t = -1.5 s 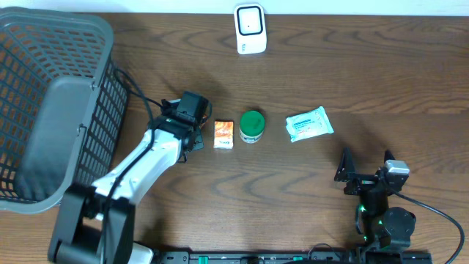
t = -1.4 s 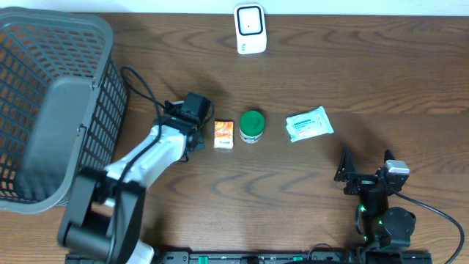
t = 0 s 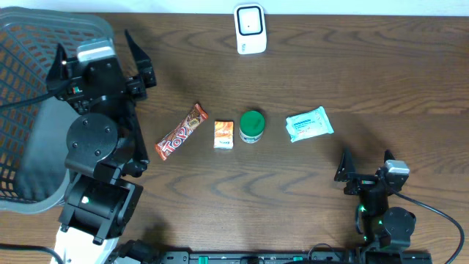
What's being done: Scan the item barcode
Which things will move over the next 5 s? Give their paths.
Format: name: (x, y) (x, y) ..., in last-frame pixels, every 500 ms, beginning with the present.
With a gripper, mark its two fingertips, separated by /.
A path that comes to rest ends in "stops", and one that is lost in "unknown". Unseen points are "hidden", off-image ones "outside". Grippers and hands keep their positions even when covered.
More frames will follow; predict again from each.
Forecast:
robot's left gripper: (62, 46)/(124, 35) (90, 41)/(146, 42) (33, 51)/(97, 38) outside/(15, 80) outside outside outside outside (24, 185)/(99, 186) (65, 163)/(128, 168) (85, 176)/(137, 177)

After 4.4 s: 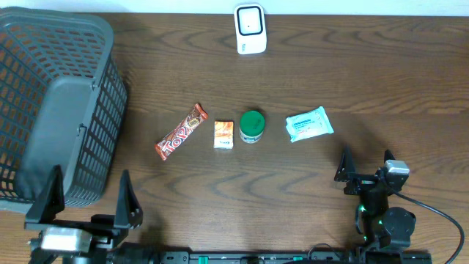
robot's left gripper: (59, 165)/(124, 170) (81, 175)/(134, 175) (98, 152)/(147, 154) (128, 144)/(169, 149) (124, 148)/(164, 151) stops
robot's right gripper: (346, 147)/(385, 150) (346, 147)/(385, 150) (346, 147)/(385, 150) (346, 147)/(385, 150) (346, 147)/(385, 150) (346, 147)/(385, 150) (346, 147)/(385, 150) (346, 147)/(384, 150) (331, 149)/(361, 148) (279, 114)/(309, 118) (233, 97)/(249, 112)

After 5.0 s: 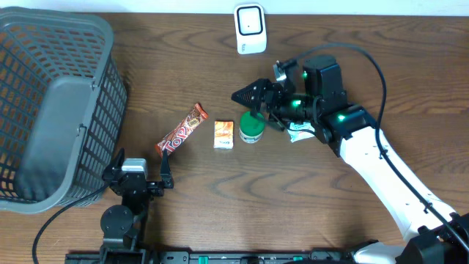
white jar with green lid: (251, 127) (251, 127) (251, 127) (251, 127) (251, 127) (254, 132) (256, 133) (258, 133) (259, 133) (260, 135) (263, 141)
robot's right gripper: (233, 97)/(249, 112) (249, 105)/(254, 139) (248, 94)/(256, 130) (247, 101)/(255, 135) (245, 114)/(253, 141) (248, 125)/(259, 141) (245, 131)/(269, 134) (249, 135)/(283, 132) (246, 134)/(279, 132) (246, 135)/(277, 134) (251, 141)/(272, 141)

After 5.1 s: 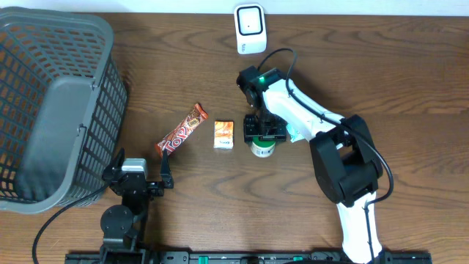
white jar with green lid: (263, 142) (264, 132) (256, 105) hidden hidden hidden hidden hidden (387, 84) (452, 112) hidden
robot's right gripper: (252, 144)/(274, 143) (252, 141)/(274, 139) (242, 107)/(265, 105) (241, 13)/(265, 10) outside (245, 10)/(266, 4) (249, 24)/(269, 17) (293, 49)/(317, 47) (391, 73)/(409, 88) (468, 105)/outside outside

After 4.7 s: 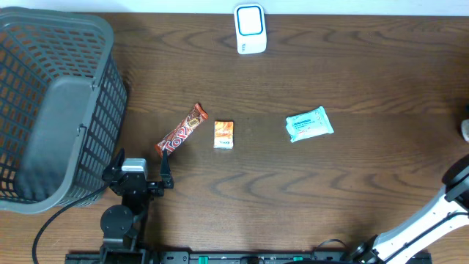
light teal wipes packet: (309, 124) (309, 124) (309, 124) (309, 124) (309, 124) (310, 126) (298, 131) (283, 130) (268, 121) (263, 115) (264, 119)
robot's right gripper: outside (466, 111)/outside (392, 65)/(415, 92) (278, 91)/(314, 92) (285, 127)/(318, 124) (295, 126)/(306, 124) (284, 135)/(284, 135) (281, 125)/(281, 125) (270, 119)/(270, 119) (266, 115)/(266, 114) (267, 114)/(267, 114)

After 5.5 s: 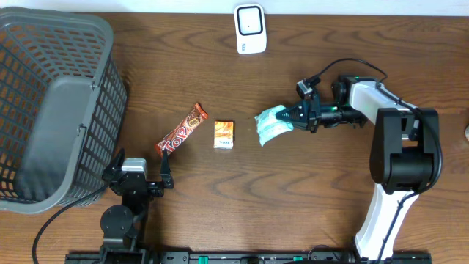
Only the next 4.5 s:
light teal wipes packet: (274, 125) (269, 114) (260, 100) (259, 59) (257, 25) (266, 25) (326, 62) (385, 99) (427, 127) (442, 139)
robot's right gripper: (277, 117)/(277, 117) (270, 107)/(270, 107) (253, 93)/(253, 93) (250, 44)/(250, 44) (248, 33)/(248, 33) (250, 41)/(250, 41) (294, 78)/(294, 78) (372, 92)/(372, 92) (440, 125)/(441, 125) (424, 121)/(460, 133)

